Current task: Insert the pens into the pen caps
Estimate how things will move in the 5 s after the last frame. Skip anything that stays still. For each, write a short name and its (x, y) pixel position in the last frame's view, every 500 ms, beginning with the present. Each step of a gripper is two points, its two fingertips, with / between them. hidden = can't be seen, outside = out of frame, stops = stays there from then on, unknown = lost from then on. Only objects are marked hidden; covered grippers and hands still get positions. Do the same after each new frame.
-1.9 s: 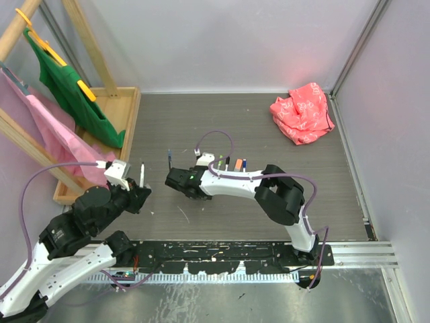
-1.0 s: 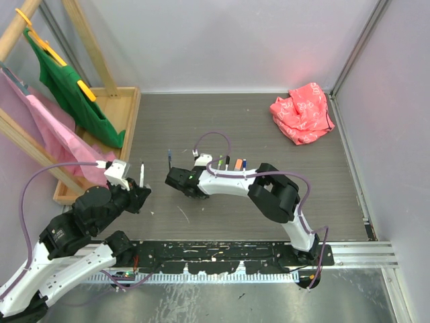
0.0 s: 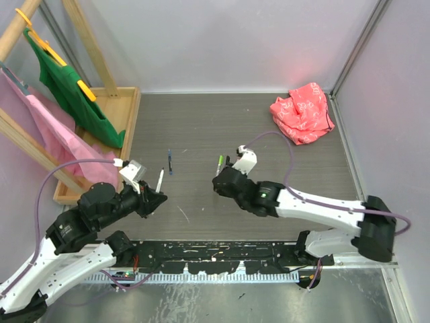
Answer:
white marker pen: (160, 181) (173, 179) (180, 176) stops
green pen cap: hidden (215, 164) (205, 154) (187, 151) (185, 151) (182, 154) (181, 154) (182, 152) (182, 151) (181, 152) (180, 154)
robot's left gripper: (165, 194)/(167, 195) (180, 192)/(182, 194) (188, 190)/(189, 192) (189, 191)/(190, 193) (188, 191)/(189, 193) stops
robot's right gripper: (215, 180)/(219, 181) (215, 161)/(218, 160) (205, 149)/(207, 148) (187, 147)/(189, 145) (184, 148)/(186, 146) (182, 150)/(184, 148) (181, 150)/(182, 148) (183, 146)/(184, 144) (182, 146)/(184, 145) (181, 148)/(183, 146) (180, 150)/(181, 148)

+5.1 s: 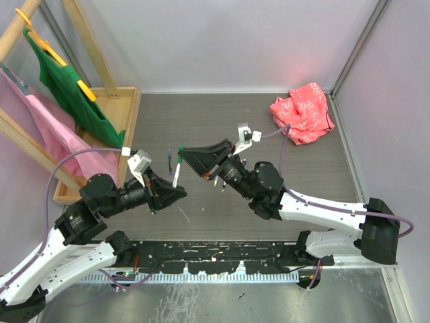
white marker pen: (177, 175) (175, 175) (173, 174) (170, 172) (168, 170) (172, 177) (177, 180) (178, 178) (179, 176) (178, 173) (174, 174)
green pen cap: (180, 154) (177, 158) (174, 160) (171, 159) (169, 159) (174, 166) (179, 170) (180, 168) (181, 166) (180, 163) (177, 164)
robot's left gripper: (186, 189)/(187, 191) (184, 189)/(186, 191) (183, 186)/(184, 188) (180, 180)/(182, 182) (179, 182)/(180, 184) (181, 189)/(183, 191) (185, 192)/(186, 194) (185, 192)/(186, 194) (185, 188)/(187, 190) (184, 185)/(186, 186) (180, 185)/(182, 186)
robot's right gripper: (180, 151)/(181, 149) (177, 156)/(178, 154) (173, 159)/(174, 157) (169, 169)/(171, 165) (180, 167)/(185, 160) (174, 161)/(183, 155) (174, 160)/(180, 156) (175, 160)/(178, 158) (175, 158)/(178, 157) (173, 155)/(176, 154) (170, 157)/(173, 156)

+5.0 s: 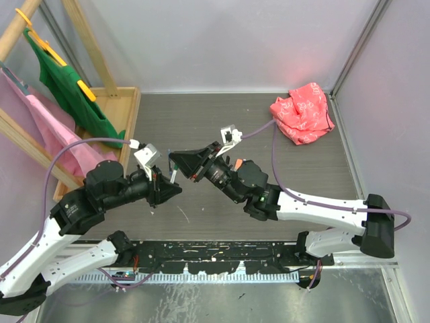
white marker pen: (174, 174) (172, 176) (171, 175) (171, 167) (172, 159) (178, 165) (181, 169) (187, 169) (191, 172) stops
green pen cap: (177, 164) (175, 167) (175, 164) (175, 155) (174, 147) (180, 154) (184, 158) (190, 158) (195, 162) stops
robot's left gripper: (180, 184)/(182, 186) (176, 188)/(178, 190) (174, 185)/(176, 186) (178, 185)/(180, 187) (185, 169)/(187, 172) (190, 173)/(191, 176) (194, 178)/(194, 181) (198, 180)/(199, 182) (200, 183)/(200, 185) stops
robot's right gripper: (170, 157)/(173, 155) (168, 162)/(171, 161) (164, 169)/(166, 168) (167, 175)/(169, 174) (182, 174)/(190, 168) (215, 168)/(227, 158) (221, 172)/(235, 162) (213, 168)/(231, 156) (191, 151)/(210, 141) (191, 149)/(202, 144) (190, 151)/(197, 148)

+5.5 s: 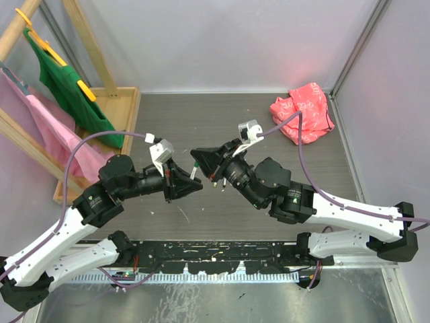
white marker pen: (194, 171) (196, 177) (198, 179) (200, 158) (198, 155) (196, 163) (200, 165) (204, 168) (206, 168) stops
green pen cap: (198, 161) (200, 167) (202, 170) (204, 147) (201, 144) (197, 152) hidden hidden hidden hidden hidden
robot's left gripper: (201, 181)/(202, 183) (200, 191)/(201, 193) (200, 192)/(202, 194) (207, 167)/(208, 170) (203, 167)/(205, 169) (199, 177)/(201, 177) (203, 180)/(205, 181) (207, 172)/(210, 173) stops
robot's right gripper: (193, 151)/(195, 150) (194, 166)/(197, 165) (200, 164)/(204, 164) (196, 154)/(206, 149) (215, 159)/(230, 152) (229, 185)/(252, 177) (230, 201)/(253, 194) (229, 204)/(251, 198) (230, 206)/(252, 200) stops

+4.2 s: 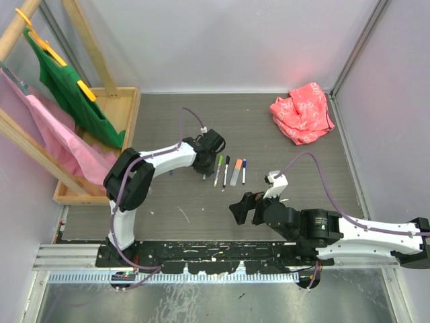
thin blue pen: (170, 162) (170, 162) (170, 162) (170, 162) (170, 162) (170, 162) (174, 166) (179, 170) (188, 176) (203, 187) (213, 189)
robot's left gripper: (206, 173)/(208, 174) (206, 173)/(210, 174) (205, 173)/(210, 173) (185, 152)/(191, 151) (169, 161)/(175, 160) (166, 165)/(172, 164) (170, 164)/(171, 164) (178, 173)/(180, 172) (188, 182)/(189, 182) (202, 190)/(204, 191) (213, 193)/(215, 194)
robot's right gripper: (231, 206)/(253, 201) (231, 206)/(253, 201) (231, 206)/(253, 201) (232, 206)/(254, 202) (234, 207)/(256, 203) (234, 207)/(256, 203) (234, 207)/(256, 203) (234, 206)/(257, 203) (222, 193)/(245, 190) (209, 179)/(228, 178) (211, 178)/(223, 179)

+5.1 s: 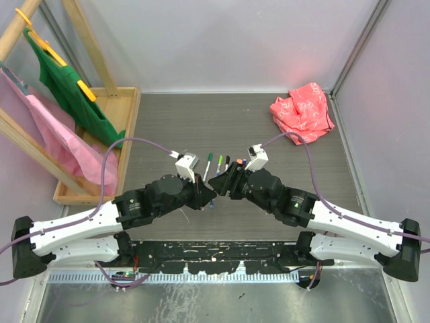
thin blue pen: (215, 188) (217, 188) (217, 188) (221, 189) (226, 191) (228, 193) (230, 193) stops
clear pen cap: hidden hidden hidden hidden (148, 188) (148, 188) (148, 188) (148, 188) (148, 188) (151, 189) (165, 191)
robot's left gripper: (214, 193)/(215, 193) (215, 192)/(217, 193) (212, 190)/(216, 191) (178, 176)/(188, 176) (148, 177)/(157, 174) (140, 184)/(147, 179) (143, 188)/(150, 184) (146, 183)/(150, 181) (147, 188)/(152, 184) (149, 187)/(152, 185) (170, 188)/(173, 187)
robot's right gripper: (210, 181)/(221, 182) (209, 183)/(215, 183) (212, 182)/(214, 183) (220, 183)/(222, 183) (223, 186)/(226, 186) (225, 187)/(228, 187) (226, 187)/(228, 187) (226, 188)/(229, 188) stops

